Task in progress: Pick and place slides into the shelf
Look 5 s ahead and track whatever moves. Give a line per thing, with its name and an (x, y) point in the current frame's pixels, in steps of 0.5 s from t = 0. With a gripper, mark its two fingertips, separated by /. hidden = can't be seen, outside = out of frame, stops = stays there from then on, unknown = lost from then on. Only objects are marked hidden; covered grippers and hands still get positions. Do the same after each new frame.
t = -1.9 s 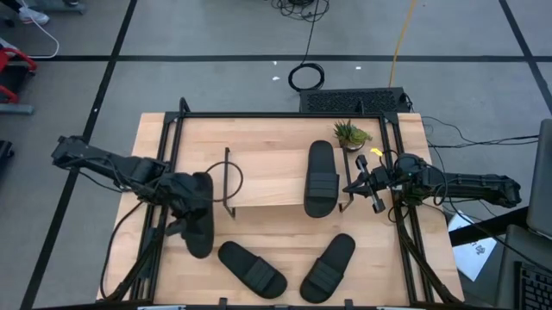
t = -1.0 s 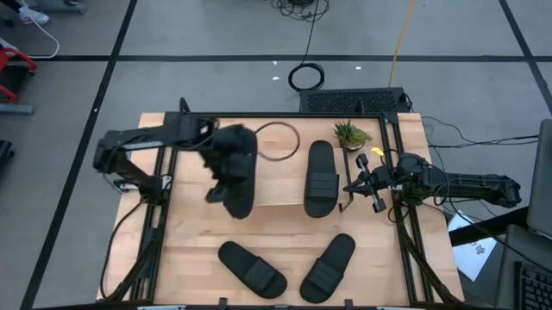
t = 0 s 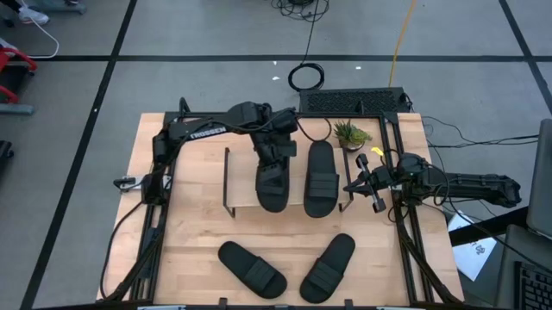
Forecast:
robot's left gripper: (280, 185)/(280, 185) (280, 184)/(280, 184) (281, 178)/(281, 179) (283, 172)/(283, 179) (282, 170)/(283, 179) (281, 174)/(281, 183) (281, 170)/(281, 181) (281, 166)/(283, 176) (279, 178)/(280, 184) stops

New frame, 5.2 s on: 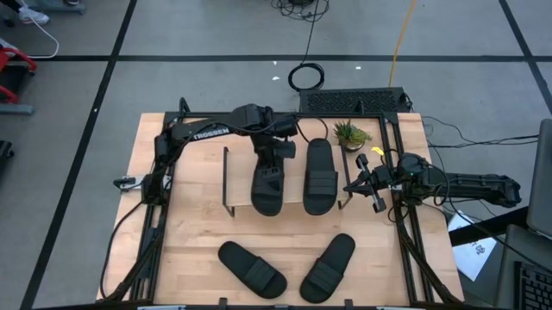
robot's left gripper: (276, 173)/(277, 189) (274, 148)/(272, 165) (240, 147)/(238, 158) (264, 164)/(264, 164) (225, 155)/(225, 155) (217, 164)/(217, 164) (220, 170)/(220, 170) stops
robot's right gripper: (344, 189)/(344, 189) (343, 189)/(343, 189) (343, 189)/(343, 189) (343, 189)/(343, 189) (344, 188)/(344, 188) (345, 184)/(345, 184) (342, 156)/(342, 156) (337, 163)/(337, 163) (341, 177)/(341, 177) (341, 176)/(341, 176) (331, 176)/(331, 176)

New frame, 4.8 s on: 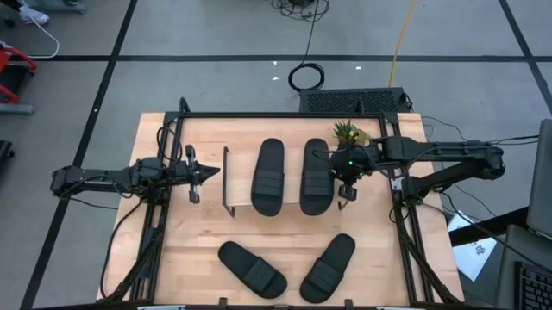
robot's left gripper: (220, 169)/(220, 170) (220, 169)/(220, 171) (220, 170)/(220, 171) (220, 170)/(220, 171) (215, 157)/(216, 158) (211, 160)/(211, 160) (207, 163)/(207, 163) (207, 163)/(207, 163) (209, 165)/(209, 166) stops
robot's right gripper: (334, 176)/(334, 176) (327, 176)/(327, 176) (326, 180)/(326, 180) (325, 189)/(325, 189) (322, 165)/(322, 165) (346, 189)/(346, 189) (354, 196)/(354, 196) (356, 201)/(356, 201) (354, 203)/(354, 203) (356, 205)/(355, 204) (354, 210)/(353, 206)

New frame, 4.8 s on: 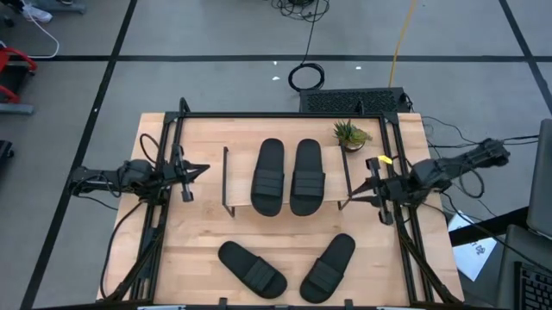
robot's left gripper: (210, 166)/(210, 167) (211, 168)/(211, 169) (211, 168)/(211, 169) (211, 168)/(211, 169) (211, 168)/(211, 169) (211, 168)/(211, 169) (212, 171)/(212, 172) (209, 192)/(209, 192) (227, 201)/(227, 201) (264, 241)/(264, 242) (299, 275)/(299, 275)
robot's right gripper: (350, 200)/(349, 196) (361, 239)/(361, 239) (355, 257)/(355, 257) (347, 261)/(347, 261) (342, 262)/(342, 261) (341, 259)/(339, 252) (339, 259)/(338, 255) (347, 243)/(347, 243) (343, 226)/(343, 226) (347, 209)/(347, 209) (345, 208)/(345, 208)

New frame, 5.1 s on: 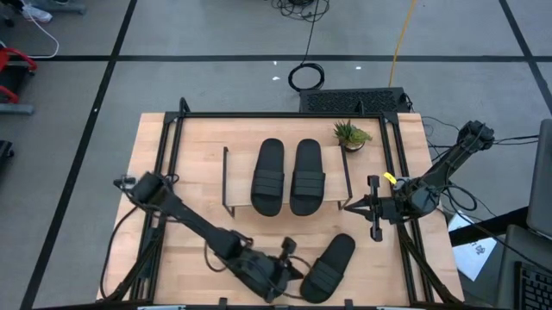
black slide sandal: (268, 177) (268, 177) (268, 177) (268, 177) (268, 177) (268, 177) (268, 177) (268, 177) (266, 182) (259, 198) (253, 212)
black slide sandal: (328, 269) (328, 269) (328, 269) (328, 269) (331, 264) (332, 262) (321, 264) (313, 247) (314, 222) (314, 229) (315, 234)
robot's left gripper: (304, 277)/(304, 277) (312, 286)/(308, 293) (318, 271)/(307, 290) (324, 263)/(314, 282) (326, 254)/(318, 270) (320, 263)/(320, 263) (308, 262)/(308, 262) (301, 251)/(301, 251) (303, 225)/(303, 225) (304, 230)/(304, 230) (304, 243)/(303, 252)

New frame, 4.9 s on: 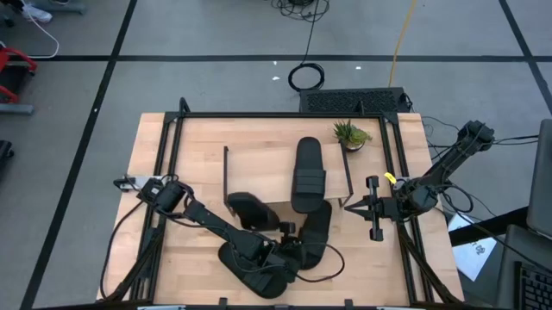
black slide sandal: (254, 212) (253, 212) (252, 212) (251, 212) (251, 212) (251, 212) (248, 217) (251, 237) (259, 194) (267, 146) (260, 139)
robot's left gripper: (304, 244)/(304, 250) (304, 242)/(303, 254) (306, 249)/(303, 262) (263, 230)/(264, 249) (256, 225)/(260, 246) (251, 218)/(256, 237) (255, 228)/(256, 231) (251, 253)/(251, 254) (252, 201)/(251, 201) (261, 168)/(261, 168) (257, 156)/(257, 156)

